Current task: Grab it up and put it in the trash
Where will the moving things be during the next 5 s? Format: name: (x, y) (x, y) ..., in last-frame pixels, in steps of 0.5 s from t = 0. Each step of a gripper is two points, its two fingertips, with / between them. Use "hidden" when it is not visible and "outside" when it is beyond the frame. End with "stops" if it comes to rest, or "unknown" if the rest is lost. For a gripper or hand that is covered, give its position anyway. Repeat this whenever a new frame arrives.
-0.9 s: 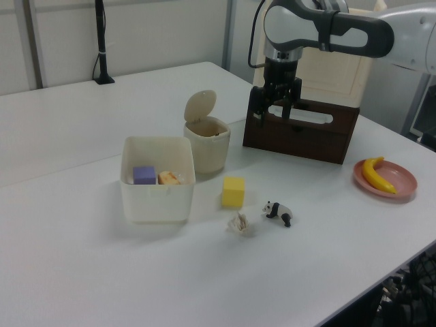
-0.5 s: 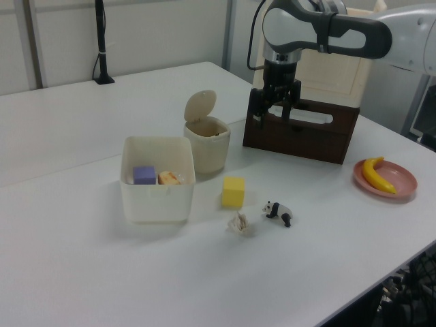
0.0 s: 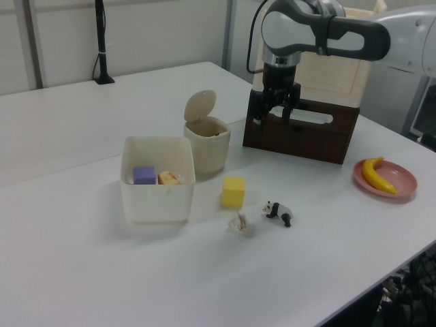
crumpled white paper ball: (238, 223) (238, 223) (239, 224) (239, 224) (241, 217) (237, 181) (218, 128) (209, 119) hidden hidden hidden
gripper: (284, 123)/(260, 131) (273, 156)/(250, 167) (257, 193)/(237, 207) (249, 209)/(236, 221) (240, 218)/(240, 219) (241, 180)/(241, 181) (223, 120)/(222, 120) (212, 114)/(212, 114) (224, 112)/(208, 114) (248, 118)/(221, 121) (275, 115)/(247, 119)

